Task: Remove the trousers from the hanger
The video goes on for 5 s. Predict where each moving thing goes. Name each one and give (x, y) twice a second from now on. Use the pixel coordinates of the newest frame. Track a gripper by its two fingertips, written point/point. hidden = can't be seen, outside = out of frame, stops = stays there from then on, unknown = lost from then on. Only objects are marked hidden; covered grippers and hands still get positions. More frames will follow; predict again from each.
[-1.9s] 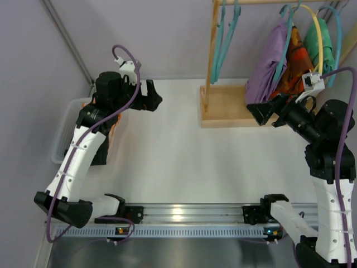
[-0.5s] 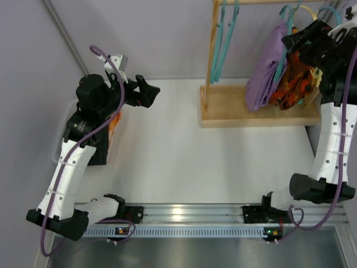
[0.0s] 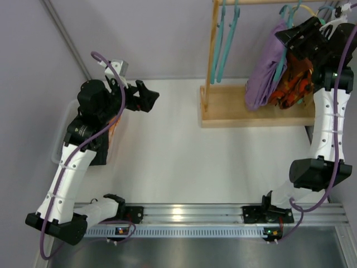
purple trousers: (267, 68) (266, 68) (262, 68) (262, 64) (256, 90) (257, 106) (259, 110) (261, 110) (265, 109) (263, 109) (256, 119)
teal hanger: (284, 40) (281, 39) (278, 37) (279, 38) (276, 62) (279, 83) (282, 87) (285, 89) (286, 90) (285, 90) (279, 96)
robot's left gripper: (138, 88)/(158, 94) (137, 89)/(157, 94) (135, 92)/(155, 97) (133, 93)/(153, 98) (143, 100)/(161, 113) (174, 119)/(186, 138) (225, 129)/(235, 149) (248, 124)/(261, 147) (259, 118)/(273, 137) (256, 114)/(272, 132) (261, 121)/(261, 122)
robot's right gripper: (278, 33)/(284, 40) (277, 36)/(277, 36) (275, 31)/(275, 31) (275, 33)/(275, 33) (272, 63)/(272, 63) (273, 88)/(273, 88) (277, 90)/(277, 90) (279, 92)/(279, 92) (279, 92)/(279, 92) stops

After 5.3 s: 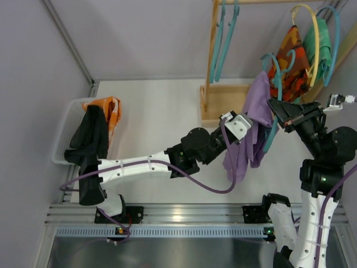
purple trousers: (252, 126) (244, 114) (216, 83) (105, 69) (41, 124) (40, 167) (54, 143) (66, 127) (74, 129) (78, 130) (79, 128)
teal hanger: (274, 99) (272, 110) (271, 121) (271, 122) (270, 119) (270, 117) (273, 113) (276, 107) (278, 98) (273, 78) (264, 52)
robot's left gripper: (253, 112)/(253, 112) (251, 87)/(251, 87) (219, 46)/(219, 46) (69, 5)/(70, 5) outside (3, 141)/(3, 141) (44, 101)/(44, 101) (79, 90)/(79, 90) (81, 94)/(95, 92) (75, 75)/(101, 76) (79, 80)/(105, 83)
robot's right gripper: (271, 99)/(271, 99) (266, 112)/(267, 112) (265, 121)/(265, 121) (266, 121)/(266, 121) (264, 119)/(264, 119) (264, 116)/(264, 117) (265, 115)/(265, 115) (269, 108)/(270, 108) (270, 103)/(270, 103) (268, 88)/(268, 88) (252, 52)/(252, 52)

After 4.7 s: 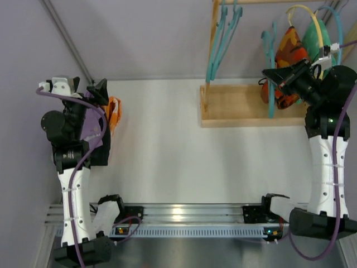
teal hanger: (271, 70) (260, 44) (248, 39) (233, 39) (240, 40) (238, 40) (231, 39) (238, 40) (231, 39) (233, 39) (230, 38)
orange camouflage trousers: (287, 70) (286, 70) (286, 70) (286, 70) (287, 70) (287, 70) (287, 70) (285, 70) (281, 71) (279, 66) (276, 63)
yellow hanger: (312, 42) (310, 42) (310, 42) (310, 42) (311, 42) (311, 42) (311, 42) (308, 42) (302, 42) (298, 41) (294, 39)
green tie-dye trousers: (316, 57) (315, 57) (315, 57) (315, 57) (315, 57) (315, 57) (315, 57) (315, 59) (313, 63) stops
robot's left gripper: (78, 76)/(104, 79) (79, 82)/(106, 84) (82, 86)/(107, 88) (82, 87)/(107, 88) (85, 86)/(110, 89) (88, 87)/(112, 90) stops
robot's right gripper: (264, 72)/(264, 72) (253, 43)/(253, 43) (242, 38)/(242, 38) (234, 33)/(241, 42) (250, 51)/(266, 55) (292, 46)/(317, 45) (312, 47)/(326, 53) (304, 39)/(313, 45) (296, 32)/(300, 36) (293, 33)/(293, 34) (288, 30)/(288, 30)

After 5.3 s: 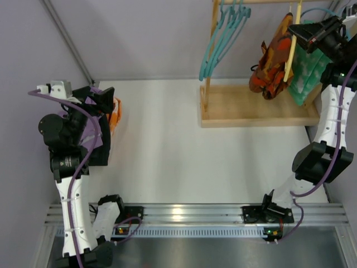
orange camouflage trousers: (274, 61) (266, 72) (258, 91) (254, 107) (255, 114) (255, 114) (249, 113) (249, 121) (249, 138) (251, 123) (247, 103)
yellow hanger: (292, 38) (287, 50) (279, 70) (274, 87) (272, 95) (270, 95) (270, 93) (268, 99) (264, 109) (268, 115) (270, 129)
green tie-dye trousers: (310, 61) (312, 59) (313, 59) (313, 58) (312, 58) (311, 57) (311, 59) (313, 57) (314, 57) (313, 58) (316, 58)
robot's left gripper: (89, 86)/(112, 88) (94, 86)/(118, 94) (134, 95)/(153, 115) (215, 119)/(223, 139) (249, 121)/(261, 138) (253, 117)/(266, 131) (255, 119)/(256, 120) (253, 116)/(253, 116) (254, 113)/(255, 114) (254, 108)/(255, 109) (249, 63)/(250, 64)
robot's right gripper: (289, 26)/(289, 26) (284, 41)/(284, 41) (274, 71)/(274, 71) (270, 86)/(270, 86) (268, 90)/(268, 90) (266, 93)/(266, 93) (267, 91)/(266, 92) (263, 97)/(263, 97) (262, 104)/(262, 105) (269, 114)/(269, 114) (267, 131)/(267, 131)

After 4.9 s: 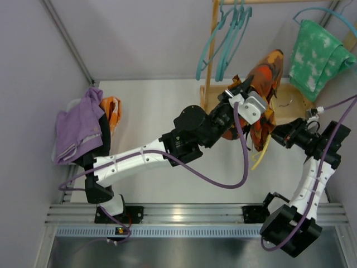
teal hanger: (234, 40) (231, 39) (233, 39) (231, 38) (233, 39) (236, 40) (238, 40) (241, 40) (244, 40) (247, 40) (247, 40)
orange camouflage trousers: (255, 100) (224, 110) (182, 107) (126, 99) (70, 121) (43, 157) (54, 149) (68, 131) (78, 128) stops
yellow hanger: (269, 130) (273, 127) (280, 117) (281, 115) (281, 112) (278, 107) (273, 103) (274, 97) (276, 90) (277, 84) (277, 64)
green tie-dye trousers: (319, 58) (309, 59) (316, 58) (314, 58) (313, 58) (311, 59) (314, 58) (315, 58) (315, 58) (314, 58) (312, 59)
robot's left gripper: (253, 76)/(254, 77) (218, 58)/(219, 58) (172, 63)/(173, 64) (96, 56)/(97, 56) (13, 86)/(14, 86) outside (18, 114)/(19, 113) (51, 91)/(51, 91) (67, 92)/(77, 90) (59, 71)/(86, 69) (79, 72)/(107, 80)
robot's right gripper: (266, 128)/(266, 129) (274, 127)/(274, 127) (279, 118)/(279, 118) (280, 115)/(280, 115) (280, 112)/(280, 112) (275, 109)/(275, 109) (270, 104)/(270, 104) (272, 98)/(272, 98) (271, 95)/(271, 95) (271, 92)/(271, 92) (272, 67)/(272, 67)

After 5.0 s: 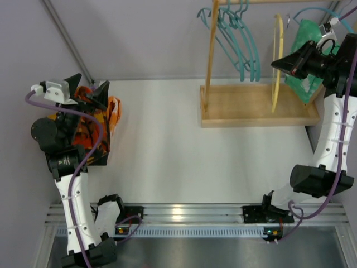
teal hanger: (247, 40) (247, 40) (242, 40) (239, 40) (237, 40) (228, 39) (226, 38) (231, 39) (233, 40) (238, 40) (242, 40)
yellow hanger: (277, 63) (269, 42) (258, 38) (251, 40) (243, 40) (234, 42) (232, 40) (237, 42) (237, 43) (243, 44) (248, 44)
robot's left gripper: (80, 73)/(107, 81) (81, 75)/(108, 83) (80, 76)/(108, 84) (80, 77)/(108, 86) (80, 79)/(108, 87) (83, 79)/(110, 88) (97, 86)/(119, 94) (101, 88)/(122, 94) (125, 91)/(145, 99) stops
robot's right gripper: (272, 64)/(273, 64) (263, 43)/(263, 44) (253, 37)/(253, 37) (246, 36)/(248, 37) (243, 39)/(249, 45) (253, 47)/(267, 49) (277, 71)/(304, 66) (302, 63)/(335, 59) (335, 48)/outside (337, 49)/outside (331, 39)/(345, 41)

